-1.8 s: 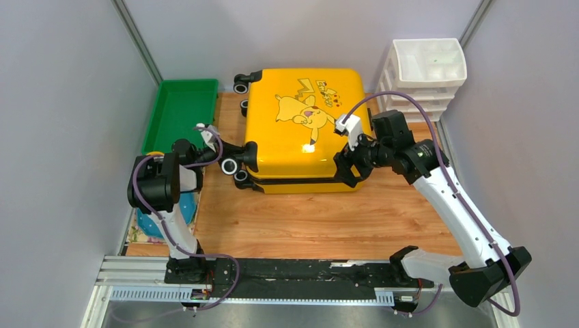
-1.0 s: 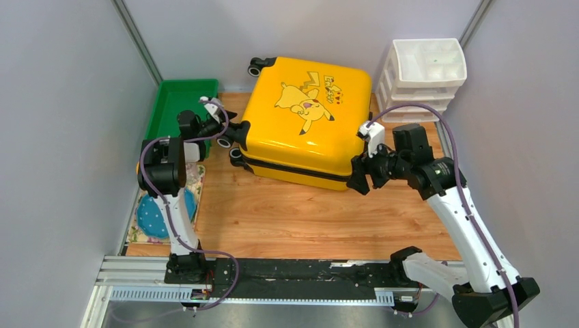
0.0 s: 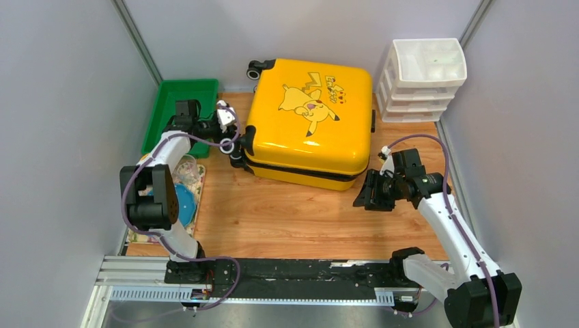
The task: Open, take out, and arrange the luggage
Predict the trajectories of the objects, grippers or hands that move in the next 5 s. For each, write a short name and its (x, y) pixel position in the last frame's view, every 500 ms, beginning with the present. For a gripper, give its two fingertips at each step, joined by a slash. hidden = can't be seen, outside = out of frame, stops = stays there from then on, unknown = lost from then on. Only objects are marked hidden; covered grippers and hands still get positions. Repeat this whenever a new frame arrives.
yellow Pikachu suitcase: (308, 123) (314, 139) (318, 144) (318, 144) (315, 142) (298, 128) (293, 123) stops
robot's left gripper: (240, 130)/(241, 135) (274, 182)/(274, 186) (253, 158)/(256, 174) (230, 102)/(237, 118) (237, 118)/(241, 129) (227, 140)/(235, 148) (238, 154)/(250, 159) (240, 153)/(254, 158) (228, 151)/(244, 159) (255, 177)/(268, 191) (277, 185)/(285, 195)
robot's right gripper: (353, 204)/(364, 207) (388, 194)/(394, 198) (388, 190)/(393, 194) (381, 192)/(386, 196) (369, 189)/(375, 192) (359, 138)/(365, 141) (351, 106)/(373, 109) (335, 153)/(360, 147) (331, 166)/(355, 160) (334, 161)/(346, 159) (332, 166)/(346, 164)

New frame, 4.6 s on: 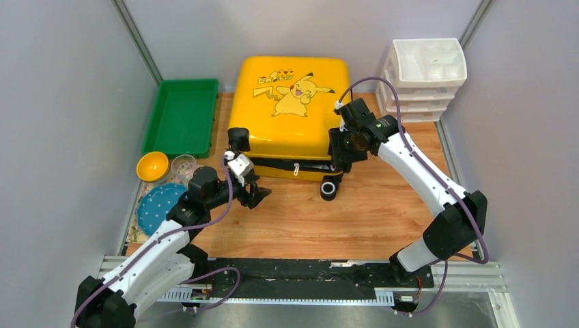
robot's left gripper: (260, 178)/(271, 190) (280, 186)/(288, 195) (290, 179)/(298, 188) (297, 167)/(303, 172) (287, 171)/(287, 171) (267, 173)/(267, 173) (234, 166)/(234, 166) (211, 155)/(211, 155) (236, 166)/(244, 174) (242, 167)/(249, 171) (249, 167)/(249, 167)
robot's right gripper: (333, 164)/(346, 161) (332, 166)/(346, 164) (331, 167)/(344, 166) (331, 169)/(344, 169) (334, 166)/(347, 167) (338, 165)/(350, 166) (339, 162)/(351, 164) (347, 162)/(359, 162) stops

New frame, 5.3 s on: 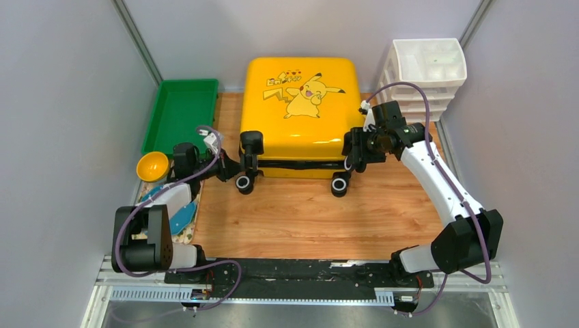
robot's left gripper: (244, 167)/(244, 167) (242, 166)/(242, 166) (251, 164)/(251, 164) (248, 162)/(248, 162) (248, 162)/(248, 162) (244, 152)/(244, 152) (233, 121)/(244, 135) (223, 127)/(237, 134) (224, 111)/(239, 114) (244, 112)/(256, 118) (234, 104)/(249, 110)
robot's right gripper: (350, 162)/(363, 162) (366, 160)/(379, 159) (372, 163)/(395, 158) (344, 171)/(365, 159) (368, 164)/(394, 151) (375, 166)/(388, 159) (366, 172)/(379, 166) (375, 145)/(394, 143) (381, 144)/(387, 144) (368, 163)/(372, 162) (359, 173)/(363, 170)

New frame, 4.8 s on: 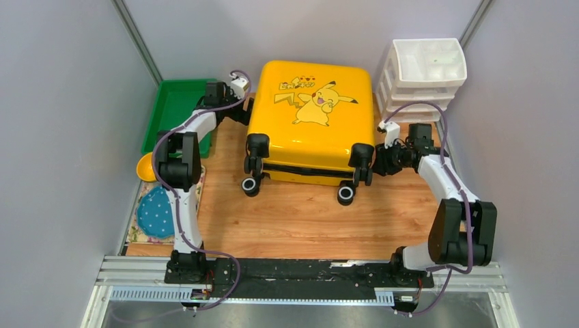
yellow Pikachu suitcase: (309, 125) (295, 126) (292, 126) (298, 129) (310, 138) (307, 144) (299, 140) (299, 140) (300, 140) (306, 139) (313, 136)
robot's left gripper: (245, 109)/(259, 117) (217, 87)/(235, 95) (222, 71)/(239, 76) (250, 87)/(261, 95) (285, 101)/(292, 110) (207, 83)/(227, 88) (202, 123)/(222, 122) (199, 130)/(221, 131) (217, 165)/(234, 165) (234, 141)/(250, 144) (241, 123)/(256, 127)
robot's right gripper: (369, 170)/(374, 167) (326, 194)/(329, 188) (357, 176)/(362, 171) (378, 174)/(383, 169) (374, 188)/(377, 181) (328, 204)/(330, 194) (336, 189)/(343, 174) (383, 119)/(397, 113) (367, 116)/(372, 113) (377, 147)/(382, 144) (377, 148)/(384, 146)

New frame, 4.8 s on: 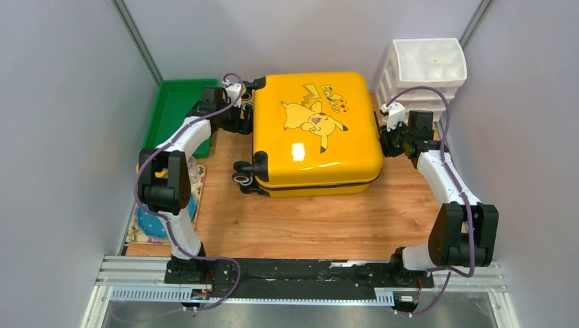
yellow Pikachu suitcase: (313, 136) (313, 136) (313, 136) (313, 136) (317, 134) (326, 127) (328, 126) stops
robot's left gripper: (241, 125)/(256, 129) (227, 111)/(244, 115) (224, 149)/(234, 169) (238, 173)/(243, 193) (242, 176)/(245, 185) (256, 156)/(259, 168) (253, 145)/(256, 167) (260, 163)/(259, 184) (262, 154)/(265, 174) (265, 160)/(267, 173) (265, 145)/(270, 154)
robot's right gripper: (378, 147)/(383, 145) (392, 138)/(411, 131) (375, 168)/(397, 152) (356, 206)/(368, 191) (357, 203)/(370, 188) (356, 199)/(368, 186) (356, 199)/(368, 185) (355, 199)/(367, 185) (354, 199)/(367, 185) (354, 200)/(365, 186) (358, 191)/(360, 189)

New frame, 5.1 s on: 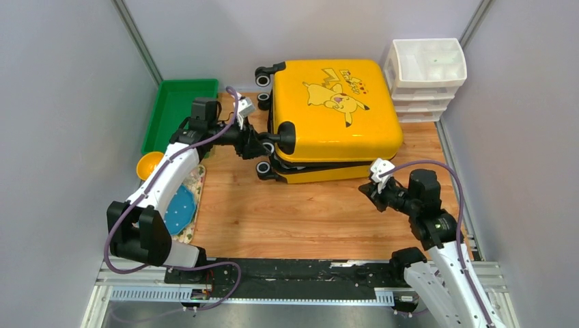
yellow Pikachu suitcase: (331, 121) (330, 116) (330, 115) (330, 115) (328, 114) (326, 113) (326, 109) (321, 104) (317, 98) (317, 94) (318, 91)
robot's left gripper: (265, 142)/(270, 151) (265, 126)/(270, 132) (265, 123)/(270, 127) (263, 127)/(268, 131) (262, 121)/(267, 123) (258, 118)/(264, 121) (252, 106)/(258, 109) (188, 121)/(201, 124) (265, 177)/(267, 197) (295, 150)/(296, 170) (303, 173)/(303, 173)
robot's right gripper: (357, 189)/(357, 189) (348, 179)/(349, 179) (334, 171)/(335, 171) (348, 136)/(349, 136) (321, 169)/(321, 169) (328, 145)/(328, 145) (344, 113)/(344, 113) (344, 88)/(344, 88) (338, 67)/(338, 67) (337, 61)/(337, 60) (346, 56)/(346, 56)

